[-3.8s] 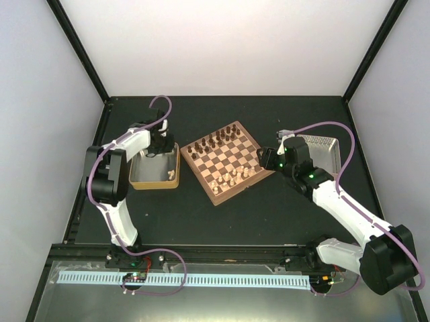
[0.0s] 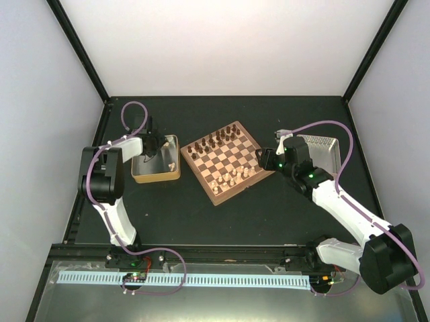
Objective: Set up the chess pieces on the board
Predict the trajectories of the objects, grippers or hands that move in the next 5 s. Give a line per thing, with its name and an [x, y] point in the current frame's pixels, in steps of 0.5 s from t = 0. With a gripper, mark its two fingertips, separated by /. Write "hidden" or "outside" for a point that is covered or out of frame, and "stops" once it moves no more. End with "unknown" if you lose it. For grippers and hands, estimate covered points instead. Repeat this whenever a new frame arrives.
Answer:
white chess piece: [166, 144] [165, 146] [164, 149] [162, 152] [161, 155] [160, 154] [167, 146] [189, 115] [189, 104] [192, 106] [194, 109]
left gripper: [167, 140]/[163, 147] [166, 142]/[162, 148] [165, 145]/[161, 150] [164, 148]/[160, 152] [163, 151]/[158, 154] [162, 150]/[158, 153] [167, 142]/[164, 146] [188, 110]/[186, 114] [187, 98]/[186, 103] [192, 101]/[190, 106] [191, 103]/[190, 112]
right gripper: [257, 151]/[259, 164] [256, 149]/[259, 163] [256, 149]/[259, 163] [256, 149]/[259, 163] [255, 149]/[259, 163] [255, 147]/[258, 161] [244, 136]/[248, 148] [209, 111]/[214, 119] [201, 111]/[204, 117] [192, 108]/[194, 114] [195, 110]/[196, 114]

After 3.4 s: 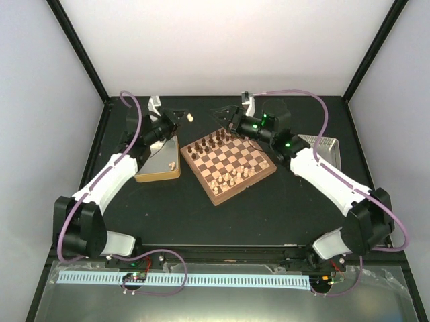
white chess piece: [189, 117] [188, 104] [192, 106] [193, 108] [196, 112] hidden hidden [259, 166] stops
left gripper: [188, 113]/[186, 117] [186, 98]/[185, 102] [192, 101]/[190, 106] [192, 102]/[190, 111] [188, 111]/[189, 120] [180, 129]/[181, 137] [177, 137]/[178, 145] stops
right gripper: [210, 111]/[216, 119] [203, 111]/[206, 118] [192, 108]/[194, 114] [194, 109]/[196, 114] [205, 119]/[207, 123] [243, 154]/[247, 156] [257, 167]/[262, 168] [256, 166]/[261, 166] stops

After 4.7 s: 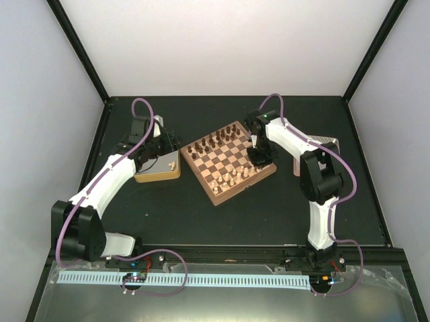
yellow metal tin: [156, 158] [156, 158] [156, 158] [156, 158] [156, 162] [156, 169] [153, 182] stops
white chess pawn: [173, 168] [173, 168] [173, 168] [173, 168] [174, 165] [175, 165] [170, 171] [169, 172] [170, 173] [173, 177] [174, 177]
left gripper: [179, 139]/[180, 146] [177, 138]/[178, 146] [161, 124]/[164, 135] [143, 136]/[143, 145] [139, 150]/[136, 158] [138, 165]/[135, 174] [139, 185]/[135, 194] [147, 184]/[143, 192] [170, 169]/[167, 174] [175, 170]/[172, 176] [176, 170]/[172, 176]
right gripper: [255, 166]/[261, 165] [254, 164]/[262, 163] [252, 156]/[260, 156] [251, 142]/[258, 142] [250, 140]/[258, 140] [251, 143]/[258, 143] [253, 148]/[260, 149] stops

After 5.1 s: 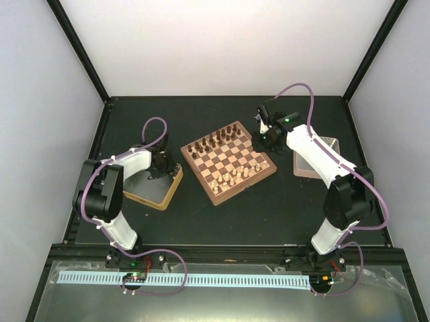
white chess pawn: [174, 177] [184, 168] [204, 151] hidden hidden hidden hidden [231, 121] hidden hidden hidden
left gripper: [177, 170]/[173, 176] [186, 164]/[184, 168] [206, 150]/[204, 154] [222, 145]/[222, 148] [233, 146]/[232, 149] [235, 131]/[234, 134] [233, 117]/[232, 121] [231, 119]/[231, 122] [244, 136]/[241, 139] [251, 154]/[248, 156] [252, 161]/[248, 162]
right gripper: [255, 150]/[262, 151] [248, 146]/[253, 148] [235, 137]/[237, 142] [229, 136]/[229, 141] [229, 139]/[230, 143] [227, 124]/[230, 130] [229, 113]/[233, 122] [238, 112]/[242, 122] [274, 128]/[276, 137] [294, 140]/[294, 149] [295, 143]/[295, 151]

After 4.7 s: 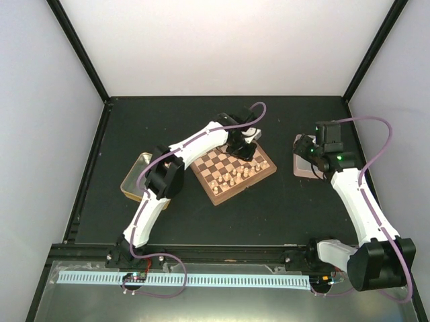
white chess pawn: hidden hidden hidden [165, 168] hidden hidden hidden [175, 174] hidden hidden hidden
left gripper: [252, 159]/[249, 160] [252, 162]/[248, 163] [251, 165]/[247, 165] [237, 145]/[232, 146] [191, 162]/[185, 164] [178, 170]/[172, 171] [176, 170]/[171, 172] [175, 171]/[171, 172] [173, 166]/[169, 167] [170, 166]/[167, 167] [205, 150]/[204, 152]
right gripper: [296, 142]/[296, 151] [295, 143]/[295, 152] [294, 143]/[294, 152] [293, 143]/[292, 152] [290, 142]/[290, 151] [290, 141]/[289, 151] [290, 140]/[289, 150] [290, 140]/[289, 150] [289, 139]/[289, 149] [283, 138]/[283, 148] [238, 136]/[239, 143]

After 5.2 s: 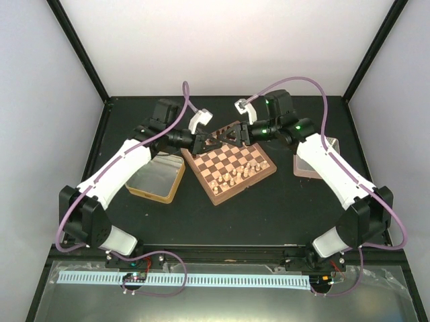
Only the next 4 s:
left gripper: [222, 143]/[221, 146] [226, 141]/[225, 144] [226, 140]/[225, 142] [229, 136]/[228, 139] [230, 135]/[229, 137] [231, 115]/[230, 119] [229, 104]/[227, 109] [232, 104]/[230, 107] [236, 123]/[234, 126]
right gripper: [217, 135]/[218, 140] [222, 137]/[224, 142] [222, 135]/[224, 139] [222, 129]/[224, 133] [221, 125]/[223, 129] [226, 106]/[229, 112] [228, 99]/[231, 108] [228, 97]/[233, 107] [258, 111]/[263, 121]

